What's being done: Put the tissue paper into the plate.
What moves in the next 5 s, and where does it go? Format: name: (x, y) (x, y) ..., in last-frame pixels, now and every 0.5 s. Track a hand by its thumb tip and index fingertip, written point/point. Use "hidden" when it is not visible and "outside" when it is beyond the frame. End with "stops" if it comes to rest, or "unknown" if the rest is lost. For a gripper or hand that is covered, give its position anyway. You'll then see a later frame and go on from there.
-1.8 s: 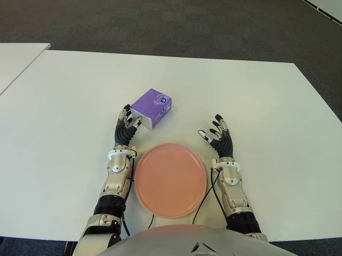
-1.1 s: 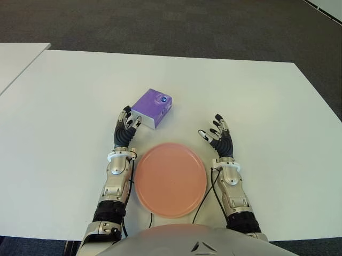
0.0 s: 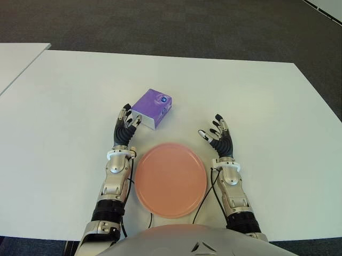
purple tissue pack: (152, 109) (152, 109) (152, 109) (152, 109) (152, 109) (152, 109) (148, 109) (144, 109) stops
left robot hand: (140, 116)/(129, 104) (133, 73)/(113, 44) (149, 70)/(132, 39) (166, 69)/(154, 36) (173, 87)/(169, 60) (173, 106)/(173, 85) (158, 111)/(161, 92) (146, 100)/(153, 79) (144, 92)/(149, 68) (143, 96)/(149, 72) (142, 107)/(151, 83)

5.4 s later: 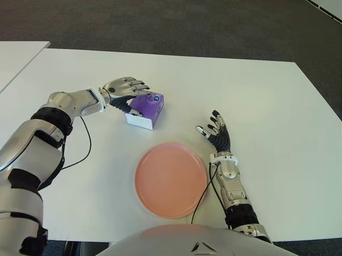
left robot hand: (142, 116)/(153, 93) (142, 120)/(153, 100) (142, 121)/(152, 102) (143, 121)/(153, 102) (144, 122)/(155, 102) stops

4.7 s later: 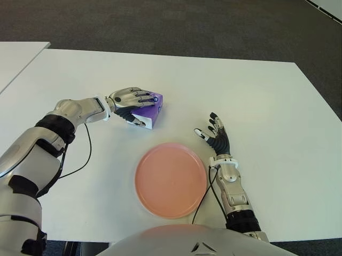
left robot hand: (145, 125)/(156, 104) (144, 124)/(154, 102) (144, 123)/(153, 101) (149, 124)/(158, 102) (150, 123)/(159, 102) (151, 123)/(159, 102) (151, 123)/(160, 102) (151, 123)/(156, 103) (152, 123)/(153, 104) (155, 124)/(156, 105) (156, 123)/(157, 104)

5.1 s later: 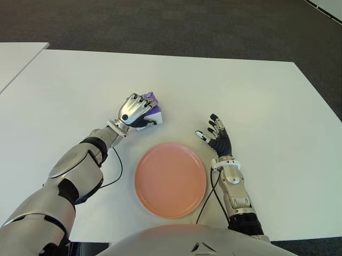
purple tissue pack: (145, 110) (143, 97) (143, 72) (151, 68) (173, 114) (168, 143) (156, 157) (153, 159) (160, 159) (163, 162) (165, 166)
left robot hand: (156, 123)/(157, 104) (155, 110)/(152, 89) (157, 87)/(150, 63) (163, 86)/(156, 59) (175, 135)/(177, 107) (166, 163)/(179, 135) (155, 176)/(175, 153) (152, 179)/(173, 158) (160, 179)/(177, 154) (163, 182)/(179, 155) (165, 186)/(180, 157)

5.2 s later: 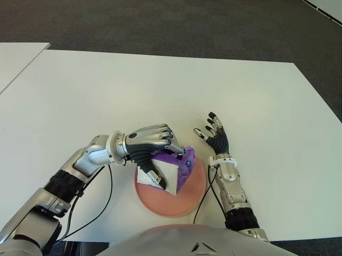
purple tissue pack: (166, 167) (165, 166) (164, 162) (166, 164) (160, 158) stops
pink round plate: (170, 179) (170, 179) (170, 179) (169, 174) (165, 167) stops
left robot hand: (165, 188)/(181, 157) (166, 185)/(180, 156) (168, 181)/(180, 154) (161, 187)/(188, 165) (163, 188)/(191, 158) (162, 187)/(192, 158) (162, 184)/(191, 154) (160, 158)/(186, 120) (154, 111)/(177, 58) (51, 35)/(75, 0) (78, 54)/(90, 30)

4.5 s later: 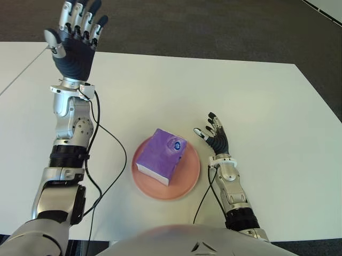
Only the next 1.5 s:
left robot hand: (48, 30)/(72, 0) (80, 56)/(91, 32) (113, 82)/(111, 64) (139, 102)/(126, 89)

